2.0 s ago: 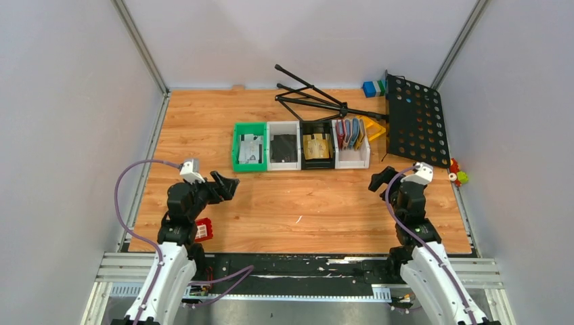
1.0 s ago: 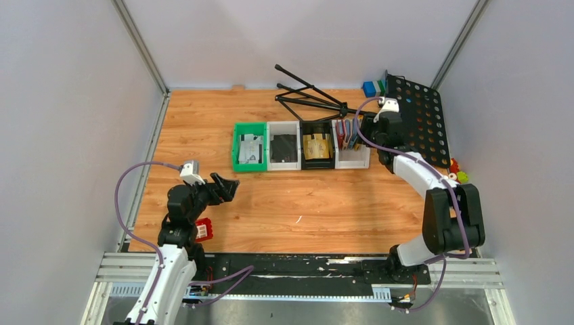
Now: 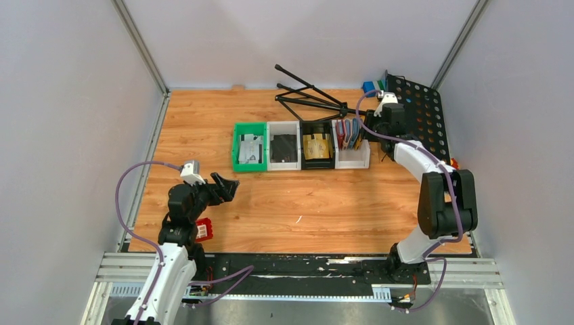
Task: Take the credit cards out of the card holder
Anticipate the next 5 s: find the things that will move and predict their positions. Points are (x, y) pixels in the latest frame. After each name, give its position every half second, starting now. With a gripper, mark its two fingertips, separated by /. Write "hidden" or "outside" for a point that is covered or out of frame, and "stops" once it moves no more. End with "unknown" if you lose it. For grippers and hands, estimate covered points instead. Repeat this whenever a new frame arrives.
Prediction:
yellow card holder: (361, 134) (361, 133) (360, 132) (358, 127) (356, 123) (359, 142) (365, 176) (367, 186) stops
row of green, white and black bins: (300, 145) (300, 145) (301, 144) (301, 143) (301, 142) (301, 142) (301, 142) (301, 142) (301, 142) (296, 143) (279, 146)
robot's right gripper: (363, 130)/(369, 130) (363, 127)/(366, 127) (361, 126)/(365, 126) (360, 123)/(364, 123) (355, 114)/(361, 114) (357, 115)/(358, 115) (364, 113)/(364, 113) (345, 158)/(361, 157) (332, 139)/(346, 139) (330, 138)/(334, 139) (290, 146)/(304, 155)

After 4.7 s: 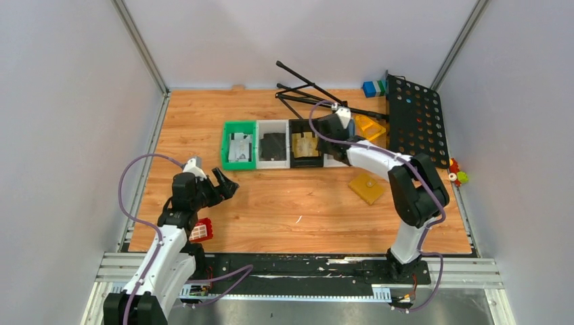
yellow card holder: (367, 188) (367, 188) (367, 188) hidden (367, 188) (367, 188) (359, 185) (353, 183) (351, 182) stops
row of green, white and black bins: (290, 144) (274, 147) (266, 146) (268, 138) (269, 142) stops
robot's left gripper: (219, 193)/(237, 185) (218, 190)/(235, 181) (230, 174)/(230, 174) (250, 158)/(250, 158) (253, 166)/(253, 166) (244, 162)/(244, 162) (239, 178)/(241, 178) (247, 181)/(249, 181) (247, 179)/(249, 180) (247, 180)/(249, 180) (251, 181)/(254, 182)
robot's right gripper: (320, 144)/(325, 145) (286, 143)/(303, 152) (296, 160)/(314, 160) (334, 187)/(359, 192) (354, 190)/(377, 202) (365, 179)/(386, 194) (358, 181)/(374, 191) (357, 183)/(359, 184) (353, 186)/(367, 194) (360, 184)/(360, 184) (355, 182)/(355, 182)

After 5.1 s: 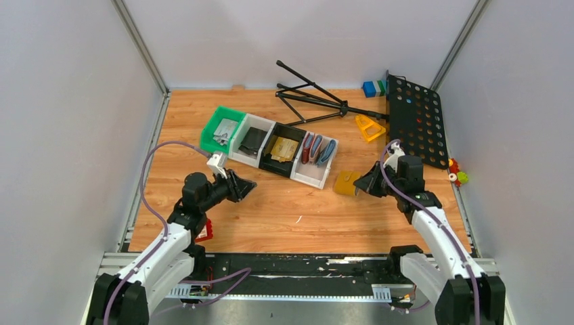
yellow card holder: (347, 183) (335, 184) (321, 187) (314, 187) (312, 184) (306, 185) (292, 195) (292, 193) (292, 194) (288, 205) (286, 208)
robot's left gripper: (252, 182)/(256, 183) (257, 184)/(267, 187) (269, 187)/(275, 190) (271, 190)/(275, 193) (275, 194)/(276, 195) (276, 194)/(274, 195) (283, 197)/(279, 196) (280, 196)/(280, 196) (285, 194)/(285, 194) (281, 206)/(281, 206) (280, 207)/(281, 207)
robot's right gripper: (355, 182)/(355, 182) (347, 182)/(347, 182) (331, 189)/(331, 189) (328, 187)/(328, 187) (326, 182)/(326, 182) (320, 185)/(320, 185) (305, 195)/(305, 195) (304, 193)/(304, 193) (306, 201)/(316, 182) (292, 213)/(297, 192) (289, 207)/(291, 196)

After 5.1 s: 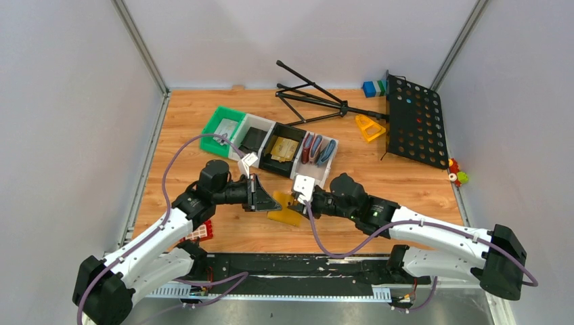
robot's right gripper: (289, 205)/(291, 196) (293, 192)/(296, 186) (314, 171)/(319, 166) (294, 214)/(299, 192) (291, 207)/(293, 196) (292, 204)/(294, 194) (291, 201)/(291, 201) (294, 194)/(294, 194) (313, 171)/(313, 171) (294, 212)/(298, 193) (287, 213)/(288, 202)

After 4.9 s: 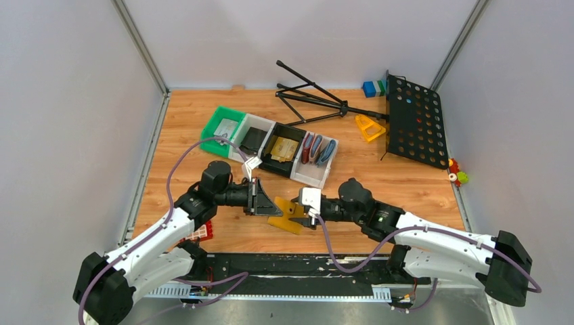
robot's right gripper: (289, 218)/(290, 203) (288, 207)/(288, 204) (298, 189)/(298, 189) (304, 189)/(312, 178) (302, 200)/(321, 181) (294, 225)/(304, 201) (297, 216)/(299, 210) (298, 217)/(307, 198) (294, 219)/(298, 208) (297, 209)/(297, 209) (293, 212)/(297, 203)

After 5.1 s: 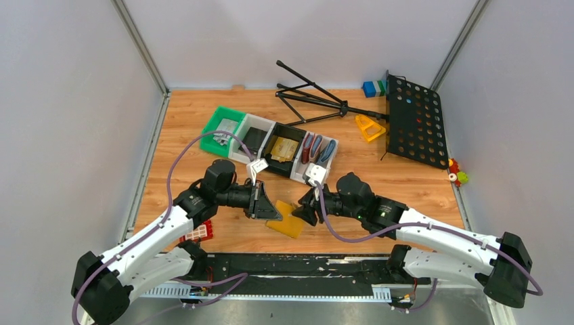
yellow card holder: (286, 219) (285, 219) (285, 228) (291, 226) (292, 226) (291, 228) (293, 228) (305, 225) (312, 225) (310, 225) (303, 226)
robot's left gripper: (281, 217)/(282, 217) (280, 217)/(280, 217) (271, 220)/(278, 221) (261, 216)/(276, 217) (274, 225)/(287, 223) (278, 227)/(289, 225) (277, 228)/(286, 226) (271, 229)/(283, 229) (284, 227)/(295, 225) (293, 227)/(300, 225) (290, 229)/(292, 229)
robot's right gripper: (293, 212)/(297, 203) (296, 205)/(296, 205) (301, 220)/(301, 220) (309, 220)/(309, 220) (301, 223)/(301, 223) (299, 223)/(299, 223) (310, 220)/(310, 220) (336, 221)/(336, 221) (337, 223)/(337, 223) (333, 225)/(333, 225) (321, 225)/(333, 220)

